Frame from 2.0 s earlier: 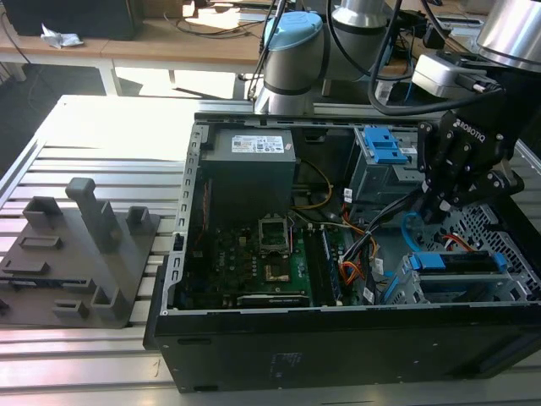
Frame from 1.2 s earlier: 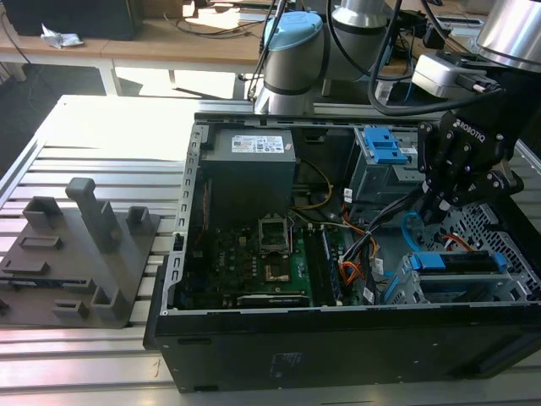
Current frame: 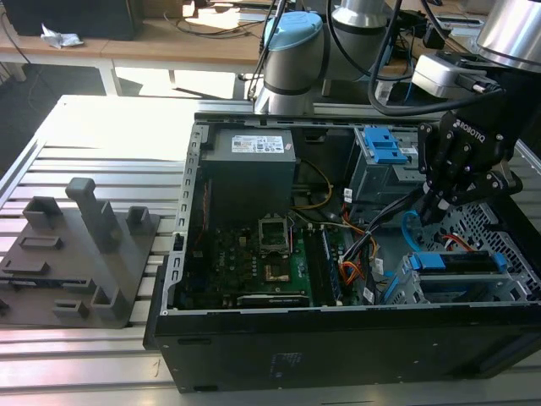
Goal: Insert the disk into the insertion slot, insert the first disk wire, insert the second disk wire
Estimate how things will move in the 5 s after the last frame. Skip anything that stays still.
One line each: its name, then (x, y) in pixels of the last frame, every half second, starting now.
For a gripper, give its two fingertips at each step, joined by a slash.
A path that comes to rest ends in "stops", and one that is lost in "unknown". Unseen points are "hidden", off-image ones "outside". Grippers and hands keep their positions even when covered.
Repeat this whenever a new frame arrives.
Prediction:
blue SATA data cable: (407, 230) (409, 230) (411, 230) (413, 229) (415, 229) (419, 233) (422, 234) (423, 233) (426, 233) (428, 232) (431, 232)
gripper: (429, 216)/(433, 219) (429, 216)/(433, 219) (432, 216)/(435, 219) (442, 218)/(445, 221) (449, 231)/(453, 235) (458, 249)/(462, 253) (455, 247)/(458, 252) (459, 244)/(463, 248) (463, 244)/(466, 249) (463, 246)/(466, 250) (468, 247)/(471, 251)

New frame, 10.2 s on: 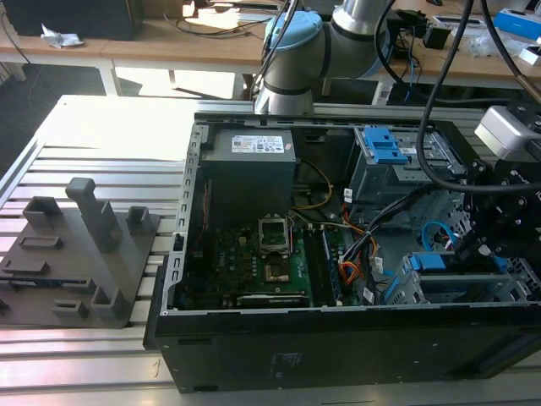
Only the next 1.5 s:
gripper: (469, 252)/(472, 257) (466, 248)/(475, 262) (468, 244)/(478, 259) (476, 233)/(487, 248)

